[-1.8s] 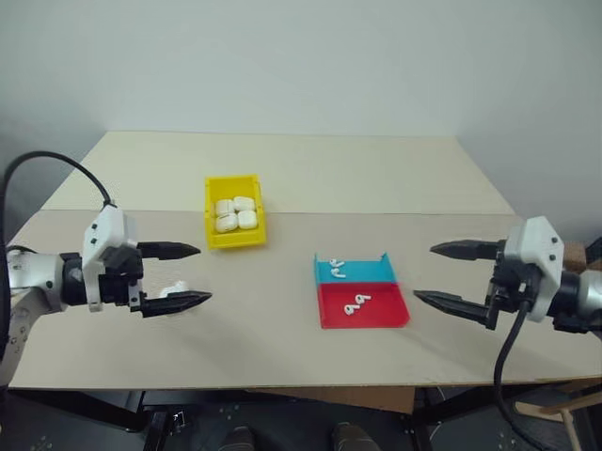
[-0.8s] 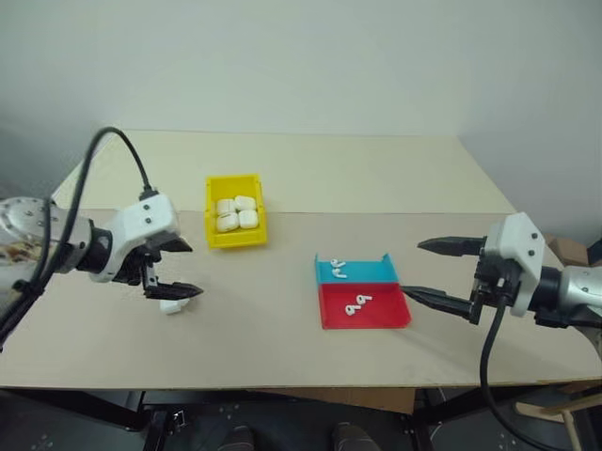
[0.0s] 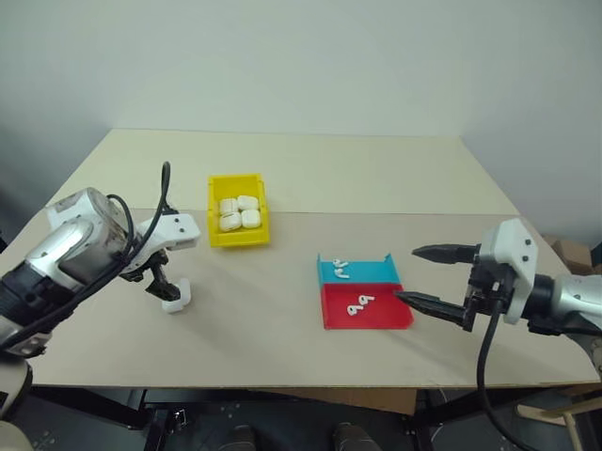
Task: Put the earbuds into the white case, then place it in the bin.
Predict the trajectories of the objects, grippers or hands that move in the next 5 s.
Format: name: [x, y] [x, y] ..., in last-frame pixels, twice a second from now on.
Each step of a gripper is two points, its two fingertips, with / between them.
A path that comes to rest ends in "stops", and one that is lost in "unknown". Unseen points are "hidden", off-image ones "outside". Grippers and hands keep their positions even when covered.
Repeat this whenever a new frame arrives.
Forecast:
white earbud case: [177, 296] [177, 296] [187, 281] [197, 266] [261, 237] [284, 256] [291, 256] [298, 254] [299, 253] [309, 240] [320, 238]
white earbud: [355, 309] [355, 309] [357, 310] [360, 311] [356, 310] [354, 310] [354, 310] [354, 310] [352, 306] [353, 246] [329, 212]
left gripper: [177, 260]/[179, 298] [177, 271]/[177, 306] [188, 262]/[194, 294] [200, 253]/[210, 282] [262, 229]/[277, 260] [287, 244]/[300, 284] [293, 244]/[307, 285] [301, 242]/[315, 285] [302, 241]/[316, 284] [313, 228]/[325, 272] [323, 228]/[336, 268]
right gripper: [411, 252]/[393, 294] [411, 254]/[393, 295] [412, 254]/[394, 296] [413, 255]/[395, 297] [391, 257]/[376, 300] [357, 281]/[353, 311] [354, 288]/[354, 313] [350, 297]/[351, 315] [350, 303]/[351, 310] [350, 243]/[346, 251] [329, 204]/[321, 213]

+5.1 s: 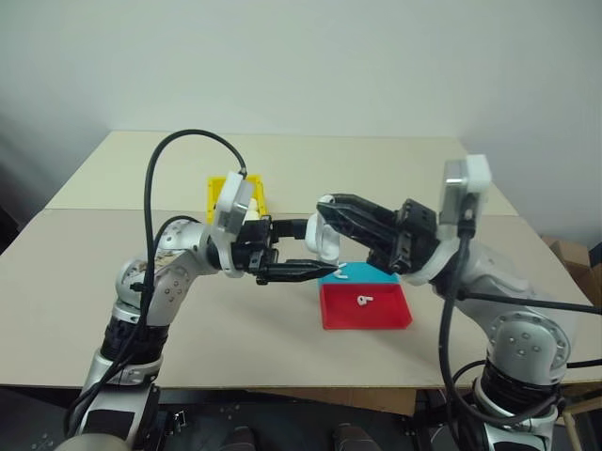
white earbud case: [323, 238] [316, 234] [309, 231] [296, 224] [295, 224] [293, 224] [292, 224] [291, 226] [291, 221] [305, 213] [310, 211]
white earbud: [325, 206] [319, 211] [314, 217] [303, 216] [301, 216] [299, 215] [298, 216] [297, 218] [297, 213] [312, 206] [317, 204]
white earbud: [340, 274] [340, 274] [340, 274] [338, 273] [338, 273] [338, 273] [338, 273] [338, 273] [351, 228] [366, 176] [348, 186]
left gripper: [325, 227]/[339, 268] [318, 224]/[332, 264] [312, 221]/[325, 260] [299, 214]/[312, 252] [298, 214]/[312, 252] [297, 214]/[312, 253] [296, 215]/[311, 253] [295, 217]/[310, 254] [294, 213]/[309, 249] [308, 206]/[322, 242] [313, 204]/[327, 239]
right gripper: [325, 196]/[316, 205] [337, 190]/[325, 206] [349, 184]/[335, 208] [362, 179]/[346, 207] [352, 212]/[343, 235] [341, 245]/[339, 262] [335, 265]/[337, 279] [336, 269]/[337, 277] [350, 225]/[349, 231] [367, 168]/[362, 173] [350, 175]/[344, 182]

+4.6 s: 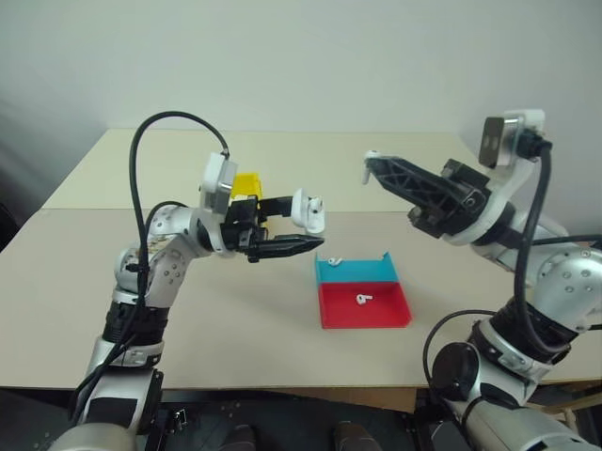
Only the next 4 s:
white earbud case: [309, 211] [310, 210] [311, 210] [312, 208] [324, 217] [336, 225] [305, 203] [241, 182] [244, 195]
white earbud: [316, 205] [317, 203] [319, 202] [319, 201] [330, 210] [347, 225] hidden hidden hidden
white earbud: [369, 165] [342, 191] [316, 217] [317, 216] [329, 225] [346, 239] hidden hidden hidden
left gripper: [311, 205]/[325, 241] [313, 203]/[327, 239] [315, 202]/[329, 238] [315, 200]/[328, 236] [326, 208]/[339, 243] [336, 215]/[350, 247] [299, 195]/[318, 217] [229, 182]/[256, 182] [229, 194]/[262, 192]
right gripper: [371, 156]/[365, 162] [344, 179]/[338, 187] [318, 203]/[311, 211] [323, 205]/[314, 226] [330, 206]/[322, 222] [331, 206]/[329, 210] [348, 213]/[346, 217] [353, 212]/[351, 215] [350, 202]/[348, 206]

